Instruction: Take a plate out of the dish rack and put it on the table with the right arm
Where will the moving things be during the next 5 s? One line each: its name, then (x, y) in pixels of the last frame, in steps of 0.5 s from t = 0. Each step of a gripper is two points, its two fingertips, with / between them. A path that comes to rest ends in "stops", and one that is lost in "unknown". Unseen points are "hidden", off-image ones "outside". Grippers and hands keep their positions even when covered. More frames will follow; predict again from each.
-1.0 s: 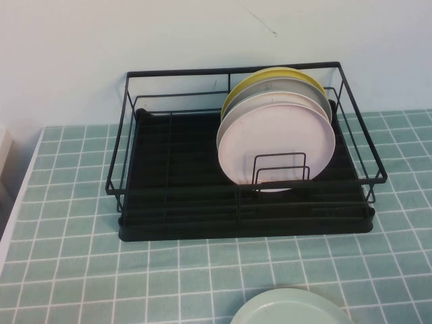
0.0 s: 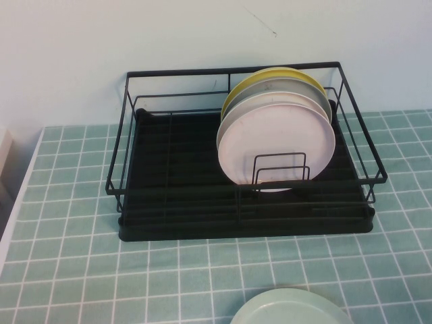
pink plate: (277, 147) (277, 147) (277, 147) (277, 147) (277, 147) (277, 147) (292, 134) (347, 122) (328, 288) (308, 308) (293, 323)
robot's right gripper: outside outside outside (398, 95)/(398, 94) (313, 124)/(314, 96) (287, 123)/(288, 100) (291, 112)/(292, 105) (394, 30)/(399, 22) (370, 290)/(375, 287) (339, 312)/(344, 307) (334, 316)/(345, 294)

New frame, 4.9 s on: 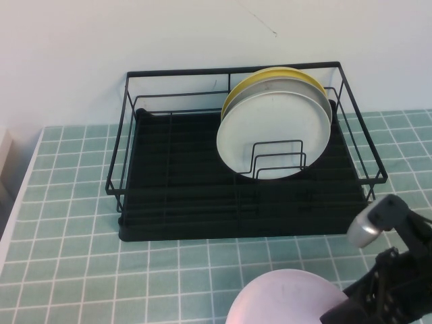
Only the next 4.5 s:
robot's right gripper: (331, 319)/(344, 300) (399, 259)/(408, 242) outside outside outside outside outside stops

